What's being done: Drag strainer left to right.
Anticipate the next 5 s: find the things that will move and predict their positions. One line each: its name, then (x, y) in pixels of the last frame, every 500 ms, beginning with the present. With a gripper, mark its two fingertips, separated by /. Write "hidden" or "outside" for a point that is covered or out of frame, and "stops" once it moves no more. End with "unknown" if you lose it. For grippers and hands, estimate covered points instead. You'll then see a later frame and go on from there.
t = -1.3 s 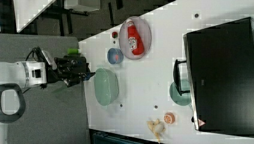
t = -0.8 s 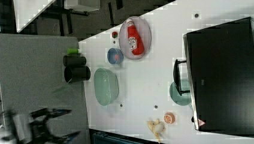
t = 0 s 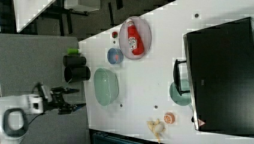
green oval strainer: (106, 87) (106, 87) (106, 87) (106, 87) (108, 87) (110, 88) (117, 87) (123, 86) (130, 85) (142, 84) (153, 83)
black robot gripper: (79, 91)/(86, 104) (86, 88)/(90, 102) (94, 85)/(97, 99) (108, 81)/(110, 96) (111, 81)/(113, 96) (114, 81)/(116, 97) (121, 79)/(123, 96) (128, 78)/(130, 95) (136, 77)/(138, 95) (149, 75)/(150, 94) (162, 73)/(163, 94)

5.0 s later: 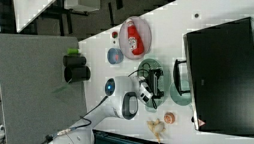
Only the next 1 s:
black robot gripper: (163, 73)/(164, 94) (156, 77)/(158, 96) (152, 80)/(155, 97)

